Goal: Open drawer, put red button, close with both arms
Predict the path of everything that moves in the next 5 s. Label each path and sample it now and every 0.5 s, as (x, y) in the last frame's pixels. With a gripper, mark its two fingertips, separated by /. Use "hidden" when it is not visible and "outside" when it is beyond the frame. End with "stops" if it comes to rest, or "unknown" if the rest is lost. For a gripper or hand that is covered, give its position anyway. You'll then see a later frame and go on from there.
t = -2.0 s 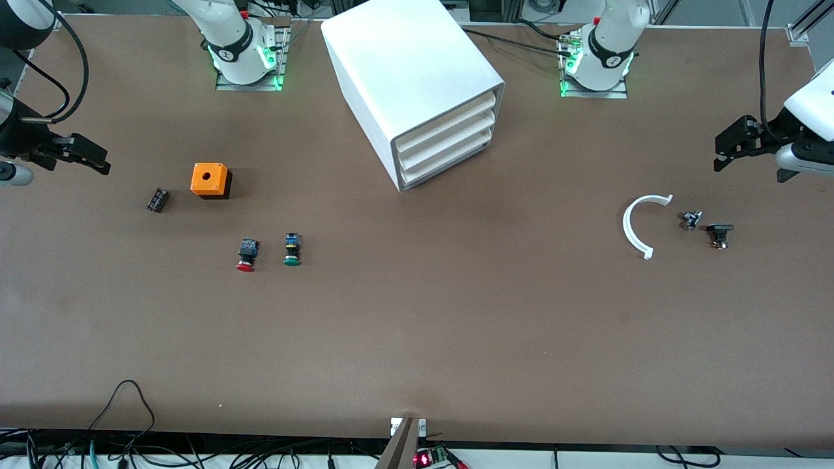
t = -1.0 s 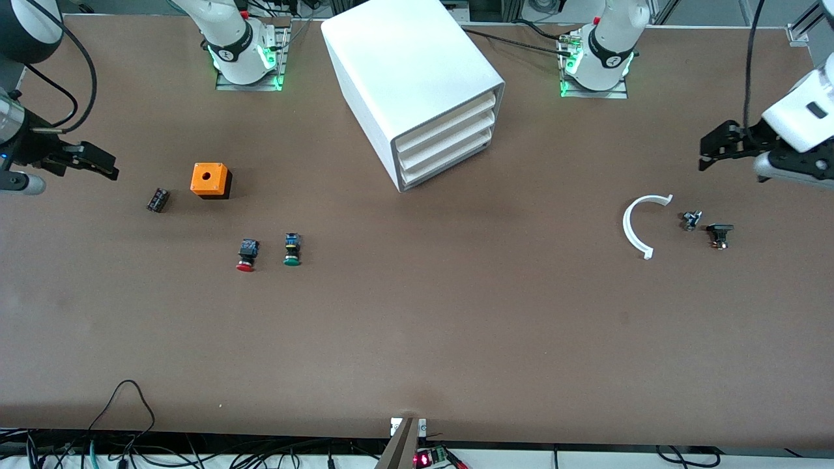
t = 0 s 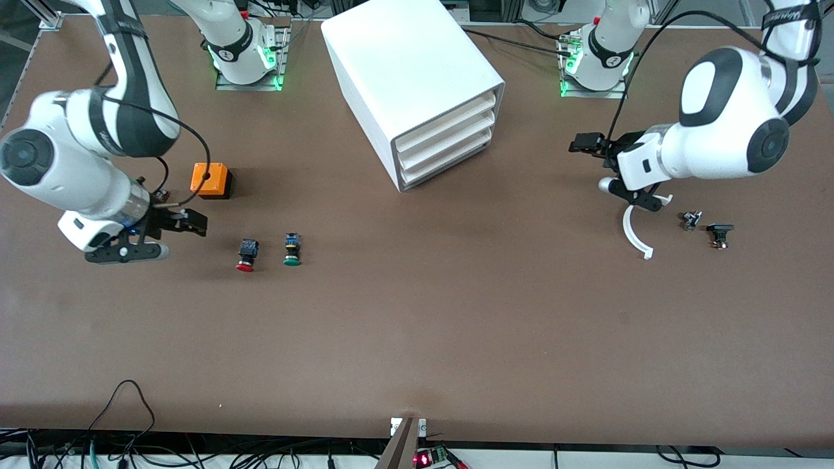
red push button: (248, 255) (248, 255) (248, 255) (248, 255) (248, 255) (248, 257) (249, 263) (255, 276) (311, 261) (405, 218) (460, 185)
white drawer: (421, 104) (421, 104) (421, 104) (421, 104) (421, 104) (434, 121) (465, 161) stops
robot's left gripper: (572, 148)/(603, 162) (528, 151)/(548, 162) (484, 147)/(500, 158) (468, 137)/(484, 146) (460, 134)/(472, 140) (471, 149)/(477, 153) (509, 187)/(516, 190) (540, 204)/(558, 212) (608, 204)/(634, 219) (699, 154)/(746, 166) (703, 154)/(756, 157)
robot's right gripper: (160, 235)/(201, 233) (203, 244)/(239, 245) (218, 247)/(252, 251) (225, 249)/(258, 253) (229, 246)/(261, 250) (239, 246)/(259, 248) (245, 256)/(259, 257) (237, 276)/(254, 273) (302, 266)/(318, 253) (396, 228)/(406, 212) (449, 199)/(450, 184)

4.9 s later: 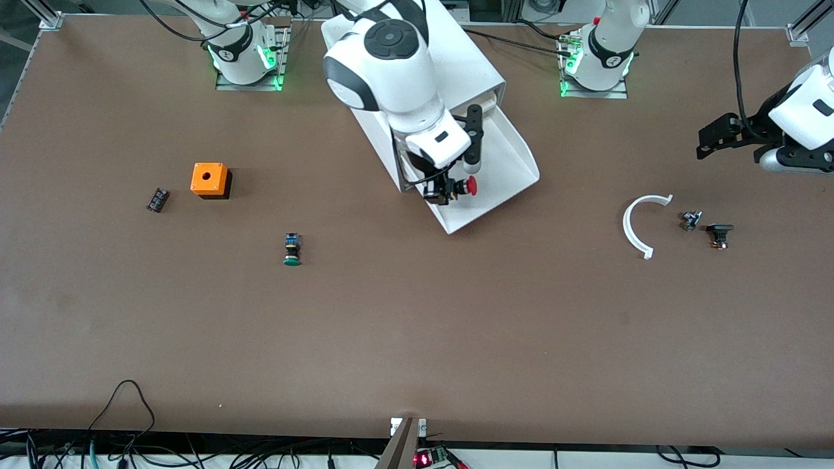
white drawer: (465, 165) (465, 165) (465, 165) (465, 165) (465, 165) (465, 165) (465, 165) (465, 165) (451, 146) (435, 124) (421, 104)
robot's left gripper: (698, 155)/(750, 159) (701, 153)/(755, 157) (702, 164)/(757, 168) (698, 173)/(753, 176) (696, 183)/(749, 184) (631, 220)/(674, 214) (534, 240)/(564, 226) (496, 225)/(525, 208) (461, 189)/(490, 173) (452, 171)/(482, 158) (442, 159)/(472, 147)
robot's right gripper: (442, 205)/(444, 189) (449, 195)/(448, 180) (453, 189)/(450, 175) (454, 194)/(452, 168) (429, 220)/(445, 185) (265, 255)/(311, 228) (184, 247)/(234, 250) (44, 217)/(97, 231) outside/(51, 179) (22, 147)/(76, 155) (35, 148)/(85, 155)

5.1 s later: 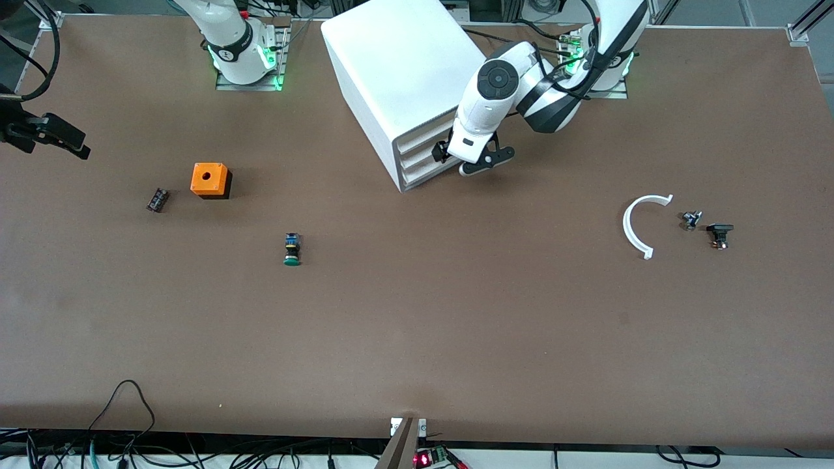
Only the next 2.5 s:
robot's left gripper: (442, 159)/(473, 148) (483, 200)/(511, 182) (580, 227)/(616, 213) (675, 164)/(727, 159) (693, 157)/(748, 158) (691, 157)/(746, 159)

